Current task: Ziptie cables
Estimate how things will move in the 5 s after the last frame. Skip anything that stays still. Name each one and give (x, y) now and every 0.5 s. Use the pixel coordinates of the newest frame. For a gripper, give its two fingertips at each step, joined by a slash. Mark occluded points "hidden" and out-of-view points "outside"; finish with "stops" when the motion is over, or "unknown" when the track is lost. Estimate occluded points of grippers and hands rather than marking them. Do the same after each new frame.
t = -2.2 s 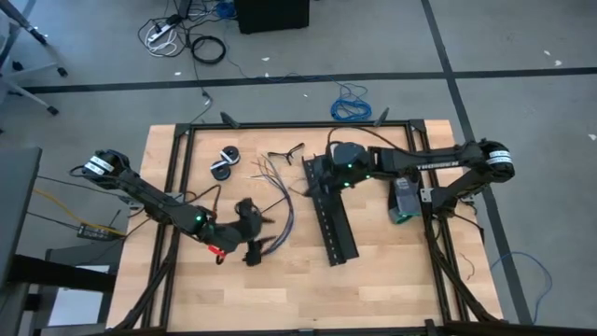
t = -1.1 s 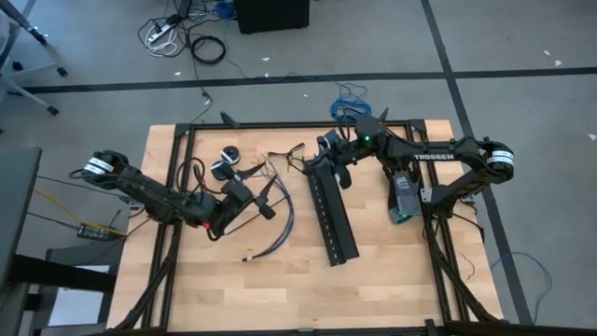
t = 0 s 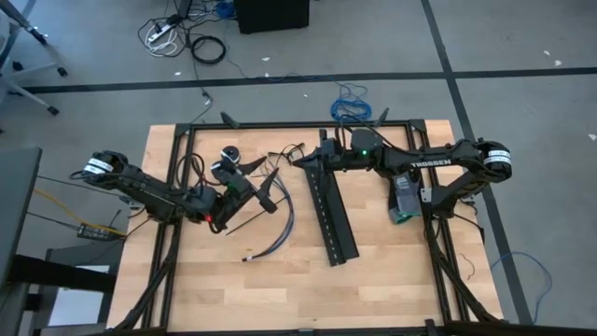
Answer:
looped black zip tie: (289, 153) (291, 147) (289, 148) (286, 149) (287, 149) (278, 168) (269, 186) (264, 197) stops
robot's left gripper: (267, 157)/(278, 168) (270, 158)/(279, 165) (272, 156)/(280, 163) (270, 152)/(279, 158) (273, 152)/(280, 158) (279, 157)/(280, 157) (278, 157)/(278, 157) (248, 180)/(248, 180) (239, 180)/(239, 180) stops
robot's right gripper: (293, 163)/(293, 163) (292, 155)/(292, 155) (285, 160)/(285, 160) (284, 159)/(284, 159) (285, 158)/(285, 158) (284, 165)/(284, 164) (285, 171)/(286, 162) (300, 181)/(301, 175) (275, 195)/(276, 189) (264, 191)/(264, 185) (269, 191)/(269, 185)

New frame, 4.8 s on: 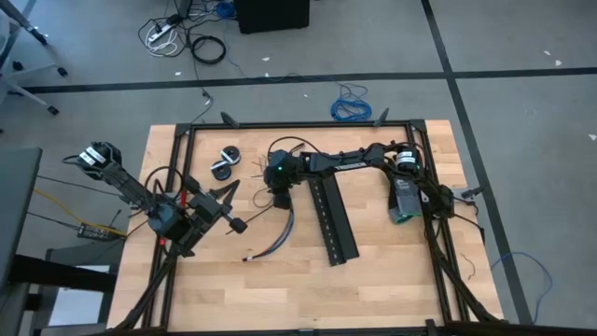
looped black zip tie: (263, 198) hidden (268, 184) (289, 182) (321, 175) (330, 161) (315, 157) stops
robot's left gripper: (239, 181)/(239, 181) (239, 181)/(239, 181) (239, 181)/(239, 181) (233, 181)/(233, 181) (267, 202)/(267, 202) (294, 198)/(294, 198) (314, 176)/(314, 176) (322, 172)/(319, 175) (322, 168)/(319, 172) (321, 166)/(319, 170) (322, 164)/(322, 165)
robot's right gripper: (267, 193)/(267, 187) (271, 190)/(272, 186) (270, 183)/(270, 183) (292, 166)/(292, 166) (324, 176)/(324, 176) (333, 165)/(333, 165) (317, 156)/(317, 156) stops

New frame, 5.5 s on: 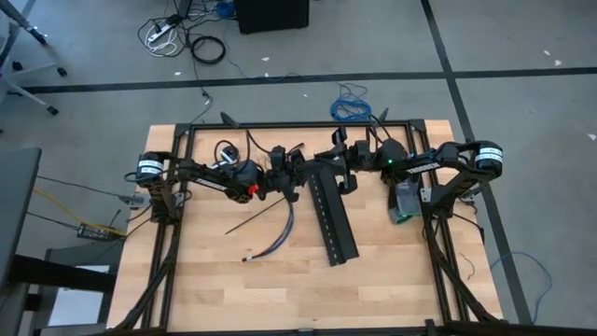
looped black zip tie: (313, 159) (308, 155) (305, 152) (307, 153) (310, 155) (311, 155) (313, 155) (323, 155) (332, 154) (350, 180) (349, 196)
robot's left gripper: (323, 164)/(323, 164) (322, 165)/(322, 165) (322, 157)/(322, 157) (304, 148)/(304, 148) (304, 149)/(304, 149) (304, 149)/(304, 149) (304, 148)/(304, 148) (312, 155)/(312, 155) (296, 150)/(304, 156) (316, 175)/(318, 186) (321, 183)/(319, 196)
robot's right gripper: (315, 160)/(315, 156) (324, 165)/(320, 154) (348, 168)/(346, 157) (332, 171)/(332, 160) (320, 169)/(323, 157) (320, 166)/(323, 156) (322, 160)/(324, 154) (322, 158)/(323, 157) (328, 165)/(328, 164) (363, 194)/(363, 194) (356, 207)/(356, 207)

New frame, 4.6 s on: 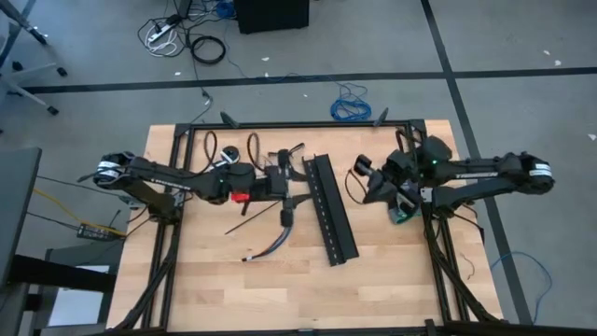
looped black zip tie: (354, 187) (347, 198) (346, 204) (346, 208) (346, 208) (345, 210) (344, 213) (343, 213) (340, 212) (327, 202) (314, 192)
robot's left gripper: (320, 181)/(320, 193) (321, 180)/(320, 192) (320, 186)/(318, 198) (331, 198)/(326, 209) (329, 204)/(323, 215) (330, 202)/(325, 213) (330, 206)/(324, 218) (327, 214)/(320, 225) (325, 218)/(322, 221) (324, 219)/(324, 219) (320, 218)/(320, 218)
robot's right gripper: (367, 200)/(366, 200) (356, 211)/(356, 211) (355, 217)/(355, 217) (356, 221)/(356, 221) (357, 222)/(357, 222) (357, 224)/(357, 224) (356, 227)/(356, 227) (354, 225)/(354, 225) (354, 225)/(353, 225) (352, 222)/(349, 220) (348, 198)/(331, 187)

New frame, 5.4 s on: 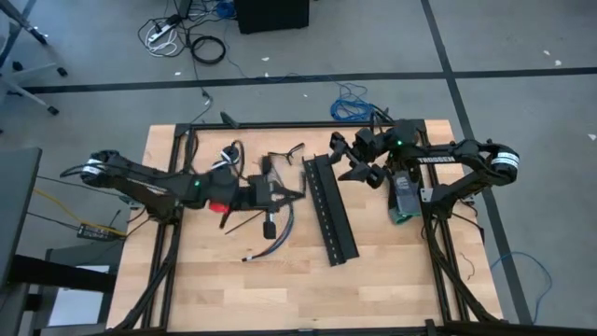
looped black zip tie: (303, 184) (256, 195) (242, 211) (241, 217) (241, 220) (239, 225) (240, 228) (249, 227) (262, 226) (269, 226) (270, 227)
robot's left gripper: (304, 194)/(304, 194) (259, 204)/(259, 204) (246, 224)/(246, 224) (245, 231)/(245, 231) (246, 234)/(246, 234) (243, 242)/(243, 242) (244, 242)/(244, 242) (251, 239)/(251, 239) (265, 237)/(265, 237) (272, 238)/(272, 238) (271, 238)/(271, 238)
robot's right gripper: (340, 178)/(326, 166) (316, 216)/(309, 203) (289, 241)/(283, 228) (274, 250)/(269, 238) (278, 244)/(277, 239) (278, 232)/(278, 232) (277, 231)/(277, 231) (272, 232)/(272, 232) (269, 230)/(269, 230) (276, 237)/(274, 232) (276, 232)/(272, 215)

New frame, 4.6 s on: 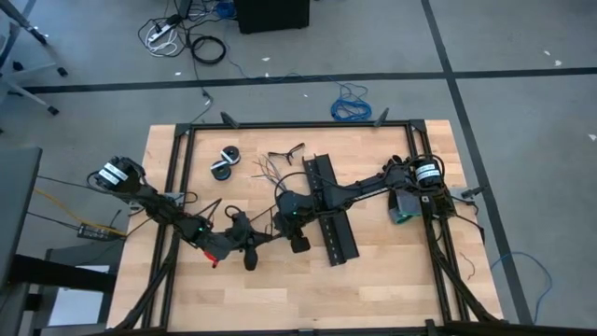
robot's left gripper: (272, 238)/(272, 238) (274, 239)/(274, 239) (275, 240)/(275, 240) (275, 239)/(275, 239) (275, 239)/(275, 239) (276, 239)/(276, 239) (277, 237)/(277, 237) (277, 237)/(277, 237) (276, 234)/(277, 238) (277, 230)/(280, 237) (277, 225)/(280, 233)
robot's right gripper: (276, 238)/(274, 230) (276, 228)/(271, 211) (278, 232)/(273, 218) (280, 234)/(275, 221) (274, 232)/(269, 220) (272, 231)/(268, 221) (271, 230)/(268, 223) (270, 227)/(270, 227) stops

